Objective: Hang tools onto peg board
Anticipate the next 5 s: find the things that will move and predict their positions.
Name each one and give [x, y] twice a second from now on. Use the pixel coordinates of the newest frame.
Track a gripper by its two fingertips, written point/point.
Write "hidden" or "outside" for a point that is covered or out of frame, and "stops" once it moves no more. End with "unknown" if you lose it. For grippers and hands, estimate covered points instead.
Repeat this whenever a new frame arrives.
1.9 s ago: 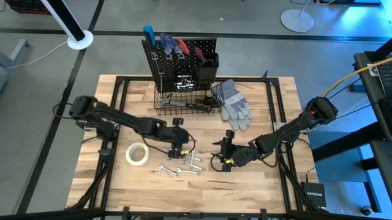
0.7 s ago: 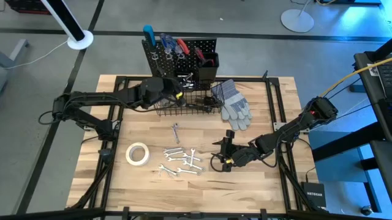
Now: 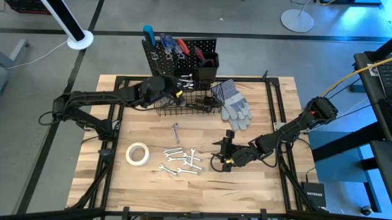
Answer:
silver bolt: [176, 126] hidden hidden hidden hidden hidden hidden hidden hidden hidden [187, 82]
robot's left gripper: [180, 76]/[185, 82] [184, 101]/[187, 110] [183, 127]/[185, 135] [181, 132]/[184, 139] [177, 126]/[182, 131] [175, 122]/[180, 127] [174, 123]/[179, 127] [176, 125]/[178, 126] [181, 129]/[182, 131] [186, 116]/[187, 118] [184, 84]/[186, 86]

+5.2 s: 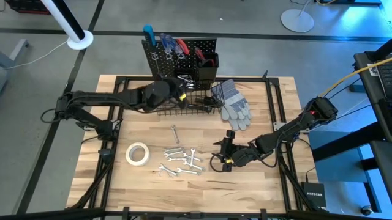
small silver wrench: [168, 170] [168, 170] [168, 170] hidden hidden hidden hidden hidden hidden hidden [184, 166]
robot's left gripper: [184, 81]/[186, 83] [183, 77]/[186, 80] [182, 91]/[186, 99] [173, 127]/[175, 136] [172, 149]/[172, 158] [171, 164]/[169, 172] [177, 168]/[175, 175] [174, 166]/[173, 173] [174, 169]/[174, 170] [175, 170]/[175, 170] [180, 165]/[180, 166]

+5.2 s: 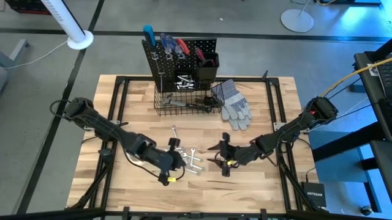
small silver wrench: [184, 166] [195, 169] [193, 167] [192, 169] [189, 162] [184, 153] [183, 151] stops
robot's left gripper: [184, 162]/[184, 163] [193, 166]/[193, 167] [195, 167]/[195, 168] [195, 168]/[194, 169] [180, 160]/[179, 161] [173, 153]/[173, 153] [178, 148]/[178, 150] [184, 147]/[185, 155] [186, 149]/[186, 151] [181, 151]/[181, 152] [181, 149]/[181, 149]
robot's right gripper: [207, 160]/[208, 150] [197, 158]/[196, 148] [190, 174]/[185, 164] [187, 170]/[185, 166] [184, 161]/[183, 161] [184, 151]/[184, 150] [185, 150]/[185, 150] [184, 151]/[184, 150] [184, 151]/[184, 150] [184, 151]/[184, 150] [184, 153]/[184, 145]

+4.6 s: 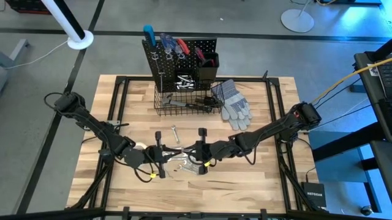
small silver wrench: [182, 150] [181, 149] [181, 149] [178, 136] [171, 114] [166, 101] [165, 100] [165, 104] [164, 118] [162, 128] [164, 128]
robot's left gripper: [181, 151]/[181, 151] [181, 148]/[181, 149] [181, 148]/[181, 148] [164, 144]/[164, 150] [158, 145]/[159, 151] [158, 144]/[159, 150] [159, 142]/[160, 149] [159, 142]/[160, 149] [158, 131]/[160, 137] [166, 131]/[167, 137] [158, 128]/[159, 132]
robot's right gripper: [184, 151]/[184, 149] [183, 154]/[184, 146] [184, 148]/[184, 147] [181, 136]/[181, 135] [170, 113]/[170, 112] [168, 106]/[169, 105] [169, 103]/[169, 102] [168, 103]/[168, 102] [164, 123]/[165, 122] [164, 132]/[164, 131] [164, 130]/[164, 129]

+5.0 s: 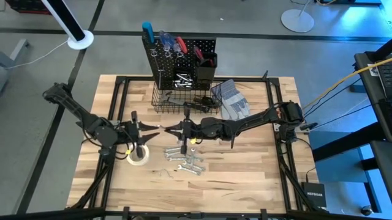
small silver wrench: [164, 128] [164, 130] [161, 126] [160, 117] [162, 103] [161, 95] [158, 94] [157, 92] [157, 90] [159, 87] [161, 82]
robot's left gripper: [158, 128]/[159, 132] [166, 130]/[166, 134] [167, 128]/[167, 129] [155, 113]/[155, 113] [158, 99]/[158, 99] [159, 96]/[159, 96] [161, 97]/[161, 97] [160, 97]/[160, 97] [162, 97]/[162, 97] [161, 90]/[161, 90] [165, 85]/[165, 86]
robot's right gripper: [164, 130]/[164, 129] [164, 131]/[164, 130] [164, 130]/[164, 129] [192, 135]/[192, 128] [202, 143]/[202, 137] stops

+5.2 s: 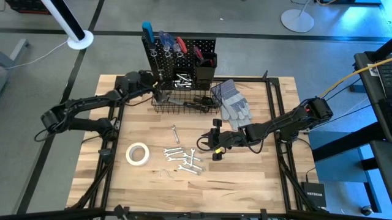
robot's left gripper: [164, 81]/[164, 81] [162, 79]/[164, 80] [154, 82]/[157, 87] [157, 110]/[157, 116] [164, 133]/[163, 140] [175, 142]/[174, 148] [178, 138]/[177, 144] [179, 135]/[179, 141] [179, 138]/[178, 144] stops

